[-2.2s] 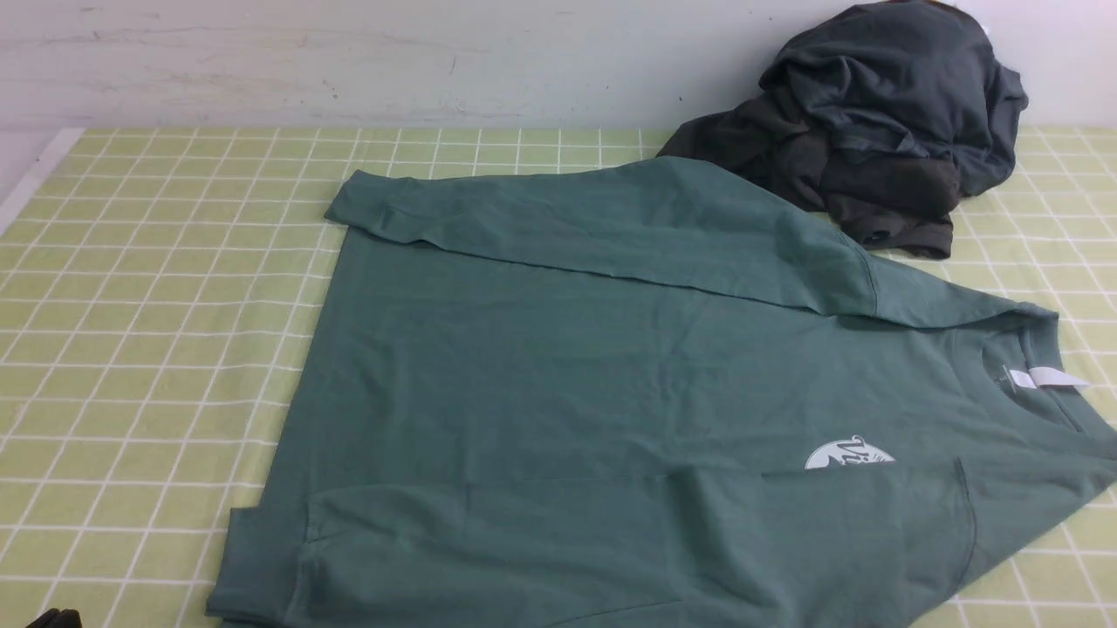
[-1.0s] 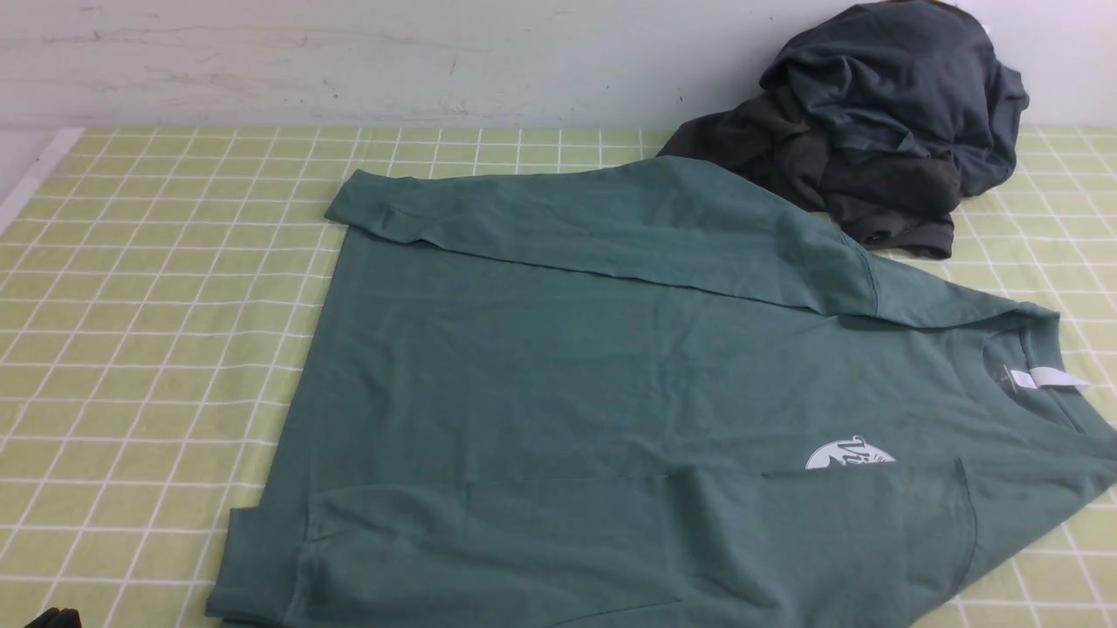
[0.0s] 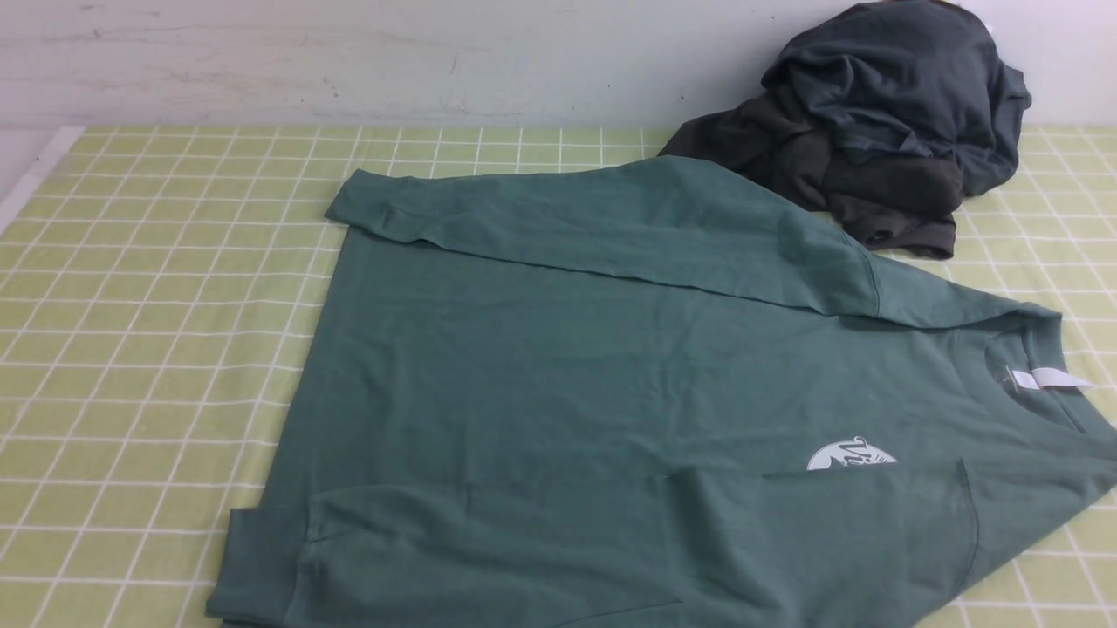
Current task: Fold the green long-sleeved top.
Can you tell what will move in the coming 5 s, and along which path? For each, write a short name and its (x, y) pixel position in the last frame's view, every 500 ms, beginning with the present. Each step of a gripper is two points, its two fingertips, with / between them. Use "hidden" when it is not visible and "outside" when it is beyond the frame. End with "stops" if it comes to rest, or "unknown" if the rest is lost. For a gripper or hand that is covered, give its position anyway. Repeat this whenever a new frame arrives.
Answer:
robot's left gripper: outside (63, 294)/(63, 294) (225, 503)/(260, 501) (235, 520)/(265, 513) (290, 458)/(291, 458) (298, 242)/(300, 242) (332, 257)/(334, 257) (319, 217)/(357, 214) (334, 200)/(360, 196) (354, 148)/(355, 148) (266, 221)/(268, 221)
robot's right gripper: outside outside (993, 550)/(994, 550) (966, 546)/(967, 546) (963, 545)/(963, 545) (962, 544)/(962, 544) (964, 529)/(964, 529) (972, 485)/(972, 485) (978, 460)/(978, 460) (975, 459)/(975, 459) (964, 478)/(964, 478)

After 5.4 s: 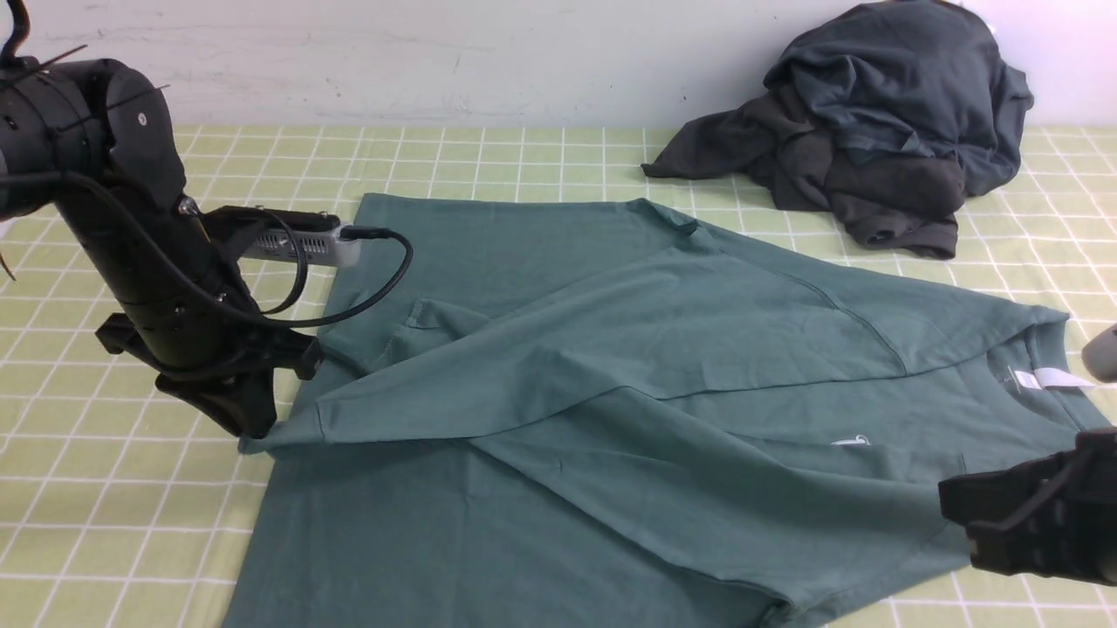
robot's left gripper: (250, 424)/(260, 426) (227, 387)/(265, 393) (272, 432)/(308, 435) (300, 458)/(306, 458) (300, 460)/(306, 460) (297, 364)/(303, 365) (274, 348)/(308, 357) (296, 324)/(346, 339) (195, 554)/(246, 591) outside outside
robot's right gripper: (953, 498)/(953, 498) (949, 510)/(949, 510) (913, 389)/(915, 388) (844, 313)/(890, 302) (855, 337)/(874, 330) (906, 272)/(907, 272) (912, 267)/(933, 257) (945, 153)/(964, 147) (874, 309)/(874, 309) (868, 177)/(868, 177) (861, 168)/(861, 168)

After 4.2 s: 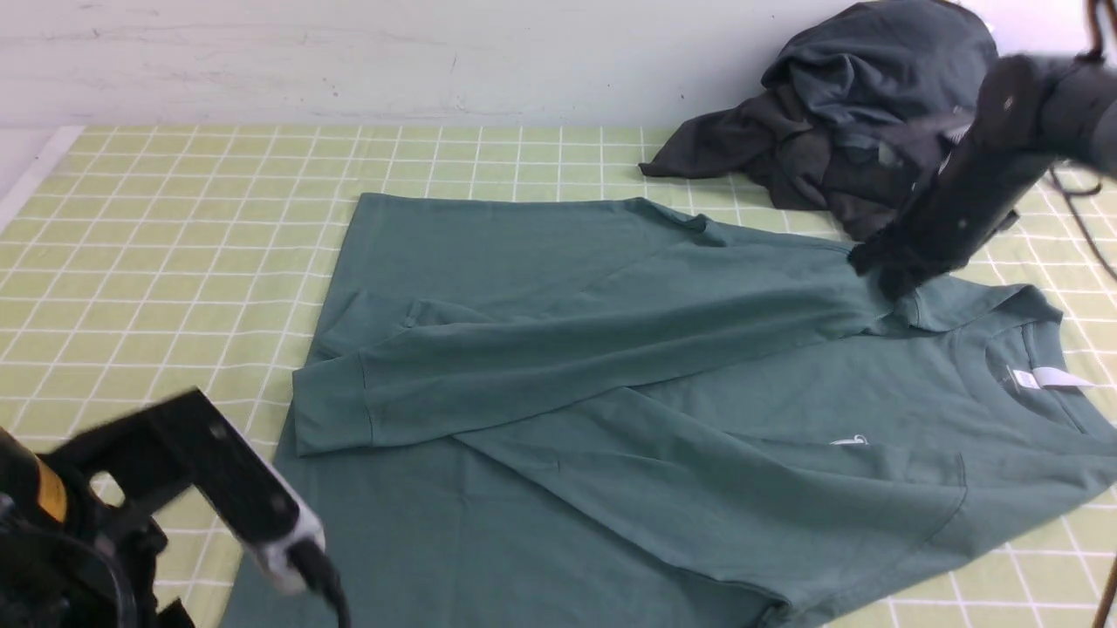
green long-sleeved top: (635, 424) (635, 424) (635, 424) (637, 419) (639, 415) (638, 416) (637, 416) (634, 397) (622, 333) (630, 337) (630, 337)
robot's left gripper: (136, 621)/outside outside outside (252, 584)/(252, 584) (205, 572)/(205, 572) (209, 584)/(210, 584) (212, 585)/(212, 585) (213, 561)/(213, 562) (249, 218)/(252, 220) (321, 332)/(324, 333) (339, 384)/(383, 395)
robot's right gripper: (885, 293)/(885, 293) (863, 168)/(863, 168) (860, 167)/(860, 167) (870, 57)/(871, 56) (976, 432)/(977, 430) (1020, 576)/(1012, 536) (978, 551)/(969, 518) (1004, 500)/(1005, 499) (939, 261)/(940, 260) (902, 270)/(903, 269) (900, 274)/(901, 273)

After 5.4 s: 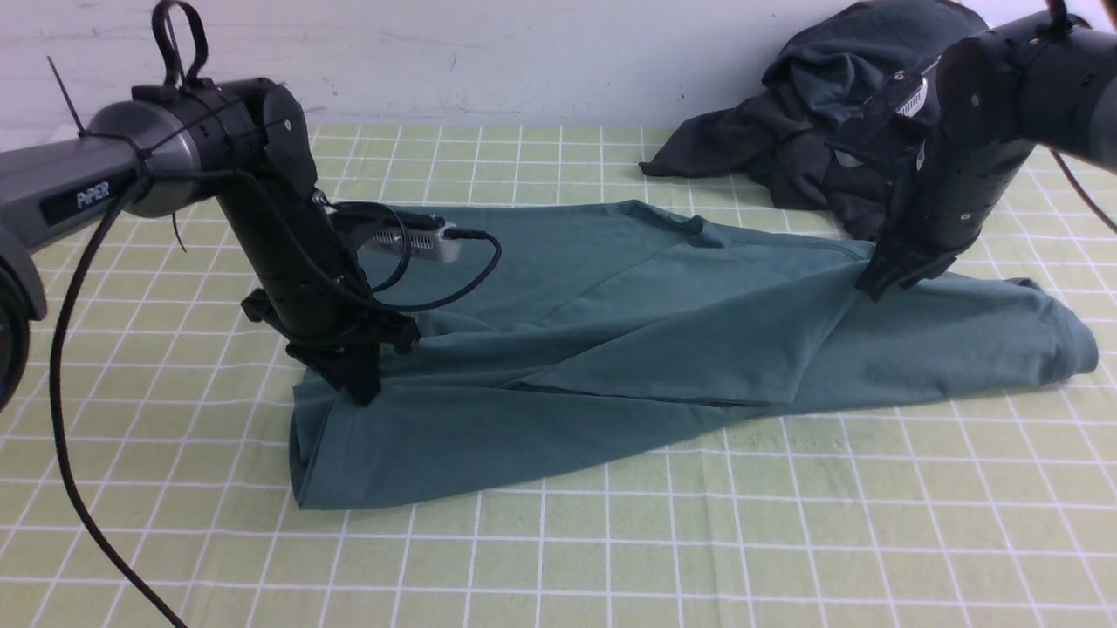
green long-sleeved top: (630, 337) (629, 331) (627, 333) (629, 327) (634, 299) (647, 278) (670, 291) (674, 293) (702, 295) (665, 289) (613, 289)
robot's left gripper: (363, 393)/(365, 394) (335, 313)/(337, 314) (331, 363)/(365, 376) (344, 363)/(346, 364) (299, 75)/(300, 75) (327, 150)/(329, 150) (270, 134)/(312, 143) (65, 37)/(66, 37) outside (8, 509)/(8, 509) (52, 488)/(52, 488)
robot's right gripper: (900, 278)/(901, 277) (906, 287)/(906, 286) (902, 289)/(903, 288) (905, 293)/(905, 292) (956, 261)/(957, 260) (891, 219)/(892, 218) (956, 203)/(989, 183) (1037, 347)/(1084, 348) (1031, 353)/(1046, 353) (993, 98)/(998, 97) (509, 171)/(513, 169)

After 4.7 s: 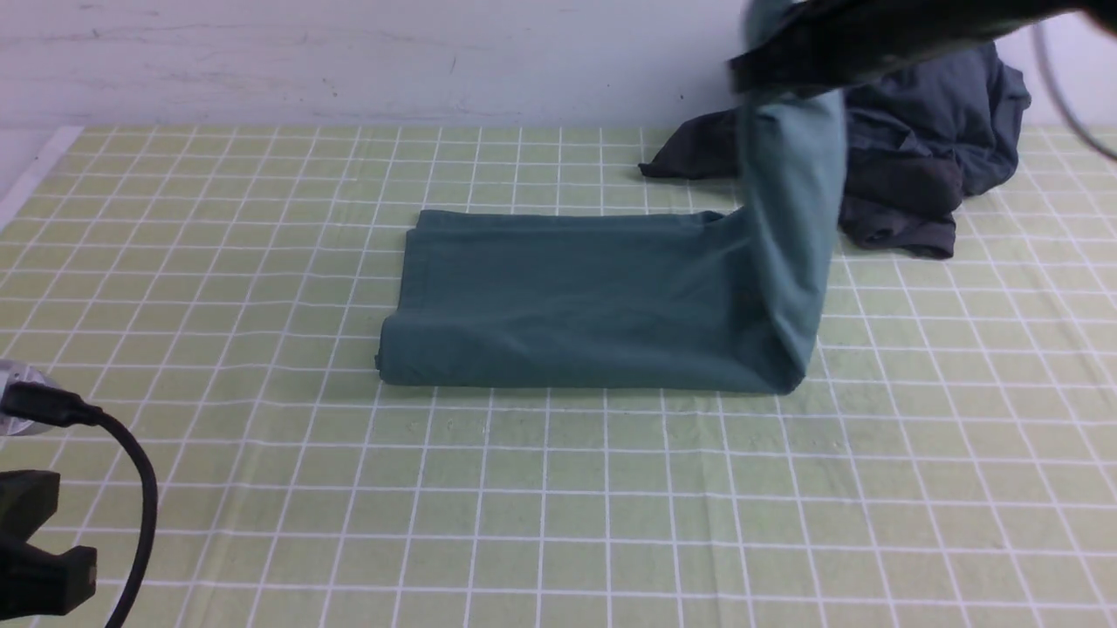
green long-sleeved top: (628, 284) (602, 292) (576, 300) stops
robot's left gripper: (39, 492)/(39, 492) (54, 492)/(54, 492) (61, 494)/(61, 494) (59, 482)/(59, 482) (59, 482)/(59, 482) (59, 482)/(59, 482) (59, 482)/(59, 482) (59, 483)/(59, 483) (60, 488)/(60, 488) (61, 499)/(61, 499) (62, 502)/(62, 502)
robot's right gripper: (754, 73)/(759, 71) (447, 210)/(459, 204) (422, 247)/(439, 239) (431, 194)/(435, 191) outside outside outside outside outside outside outside

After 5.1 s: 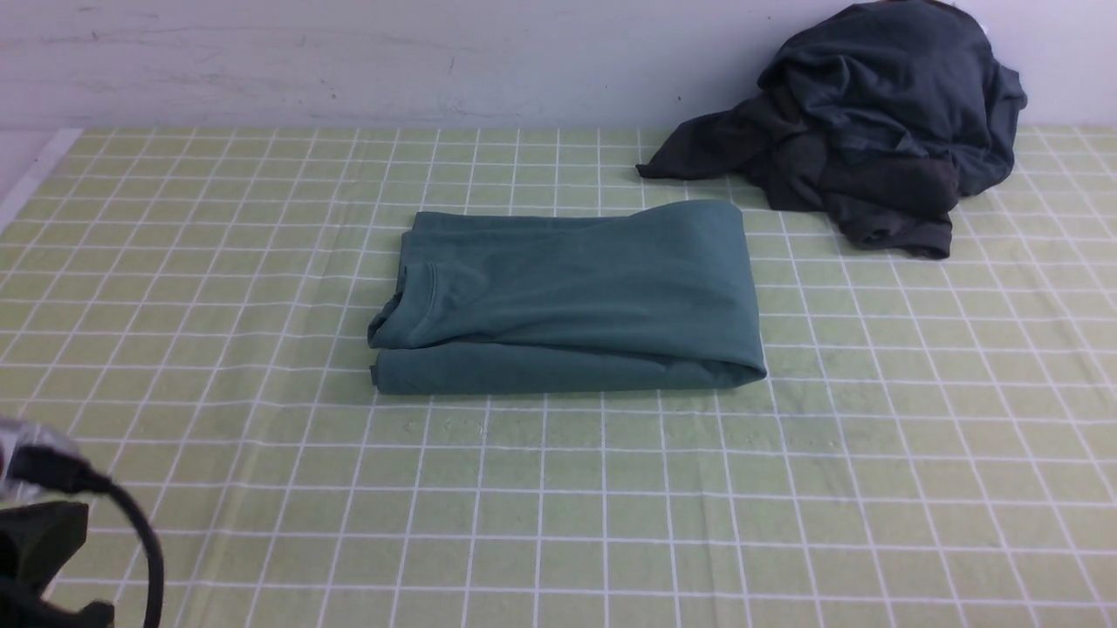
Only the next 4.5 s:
robot's left gripper: (67, 519)/(67, 519) (31, 579)/(31, 579) (0, 625)/(0, 625) stops

